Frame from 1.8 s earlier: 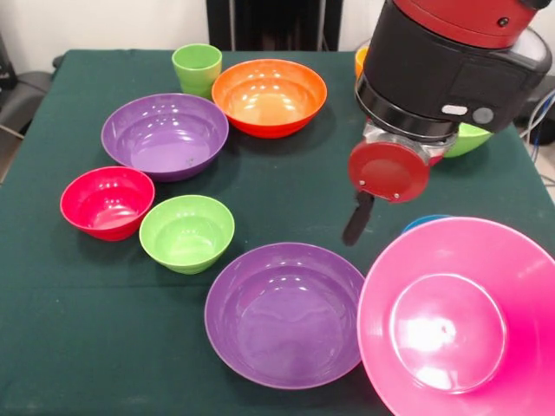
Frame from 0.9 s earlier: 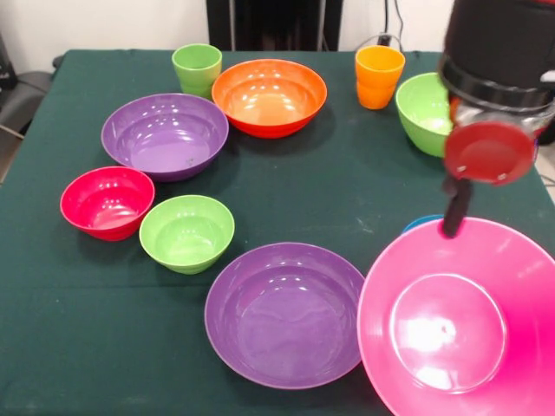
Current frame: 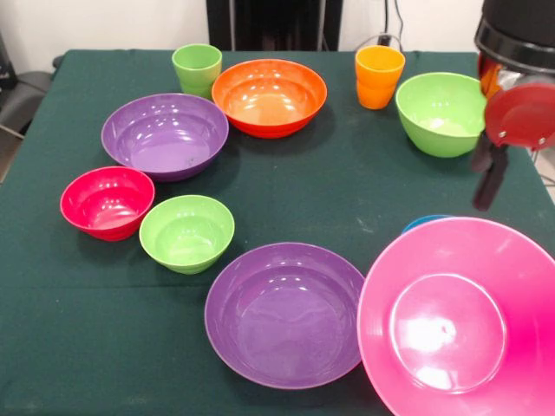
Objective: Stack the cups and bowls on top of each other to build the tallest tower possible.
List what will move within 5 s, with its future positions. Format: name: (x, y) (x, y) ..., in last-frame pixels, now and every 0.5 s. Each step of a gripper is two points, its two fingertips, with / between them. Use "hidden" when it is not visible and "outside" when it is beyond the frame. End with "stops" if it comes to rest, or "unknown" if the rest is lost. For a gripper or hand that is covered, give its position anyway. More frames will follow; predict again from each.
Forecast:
large pink bowl: (462, 328) (462, 328) (462, 328) (462, 328) (462, 327) (459, 323) (453, 315) (450, 280) (446, 257) (442, 253) (436, 257)
robot gripper: (480, 207)/(477, 168) (448, 228)/(446, 189) (431, 244)/(429, 204) (443, 250)/(440, 209) (451, 246)/(446, 219) (443, 243)/(440, 227) (442, 236)/(441, 222) (446, 191)/(445, 178) (446, 166)/(445, 153) (443, 163)/(442, 150) (432, 172)/(430, 159)

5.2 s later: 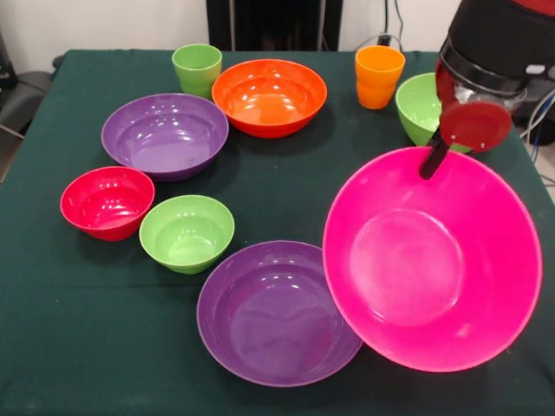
large pink bowl: (432, 259) (427, 289) (456, 300) (481, 249) (500, 197) (500, 163) (516, 171) (497, 187) (467, 193) (445, 193) (435, 185)
wide purple bowl: (280, 314) (277, 301) stops
robot gripper: (425, 177)/(423, 164) (418, 205)/(416, 192) (441, 216)/(440, 202) (478, 160)/(477, 147) (513, 105)/(511, 93) (521, 73)/(519, 62) (536, 81)/(532, 69) (508, 102)/(505, 90) (472, 113)/(470, 101) (447, 116)/(446, 104) (438, 109)/(438, 98)

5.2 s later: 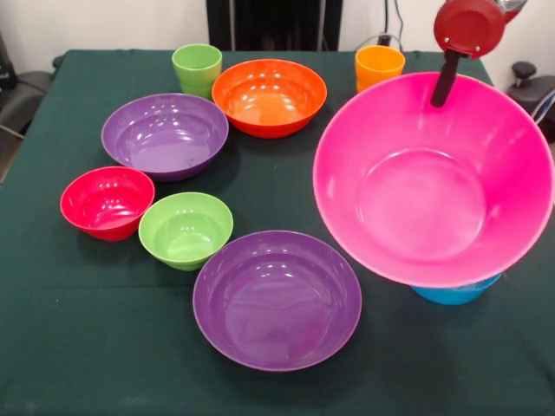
large pink bowl: (433, 180) (443, 190) (447, 196) (449, 195) (446, 226) (445, 297) (452, 332) stops
blue bowl: (451, 258) hidden hidden hidden hidden hidden (464, 232) stops
robot gripper: (437, 105)/(436, 94) (447, 113)/(446, 101) (451, 117)/(451, 105) (452, 116)/(451, 104) (454, 120)/(454, 101) (454, 126)/(458, 97) (456, 123)/(460, 95) (453, 116)/(457, 89) (409, 112)/(416, 86) (305, 127)/(324, 102) (275, 180)/(293, 150)

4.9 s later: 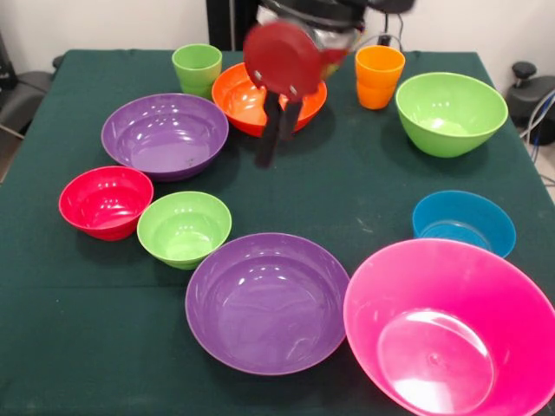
robot gripper: (262, 166)/(284, 139) (324, 229)/(333, 191) (364, 264)/(367, 221) (373, 269)/(375, 225) (381, 269)/(376, 225) (393, 264)/(376, 219) (400, 264)/(381, 220) (405, 277)/(386, 232) (406, 287)/(386, 242) (386, 300)/(363, 256) (385, 314)/(358, 272)

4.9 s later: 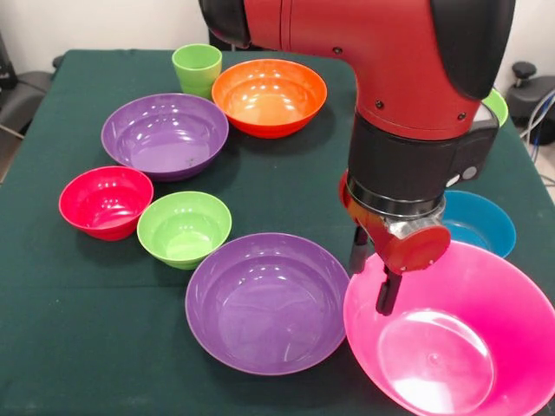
large pink bowl: (452, 332) (452, 332) (452, 332) (450, 320) (450, 308) (451, 299) (453, 295) (449, 299) (459, 300) (468, 315) (461, 343)
robot gripper: (383, 313)/(356, 270) (391, 313)/(362, 272) (392, 287)/(365, 248) (378, 272)/(355, 235) (369, 274)/(347, 238) (369, 278)/(347, 244) (370, 290)/(349, 255) (373, 304)/(354, 269) (388, 310)/(369, 277) (404, 304)/(384, 270) (423, 296)/(411, 267)

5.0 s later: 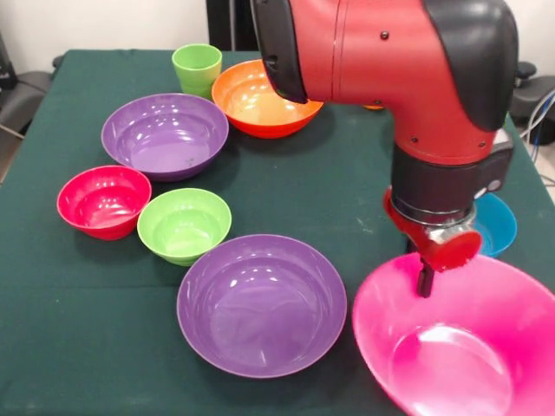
large pink bowl: (461, 343) (463, 355) (461, 351) (451, 336) (430, 316) (413, 300) (417, 282) (410, 253) (370, 214) (329, 182) (335, 171)
wide purple bowl: (262, 306) (262, 306) (262, 306) (261, 306) (256, 306) (239, 309) stops
small green bowl: (184, 226) (184, 226) (184, 226) (184, 226) (182, 226) (173, 226) stops
robot gripper: (423, 296)/(411, 267) (429, 298)/(421, 279) (429, 293)/(422, 276) (424, 275)/(419, 259) (386, 249)/(383, 234) (377, 234)/(376, 221) (402, 219)/(401, 205) (395, 190)/(395, 178) (361, 153)/(363, 140) (341, 123)/(344, 111) (355, 112)/(360, 100)

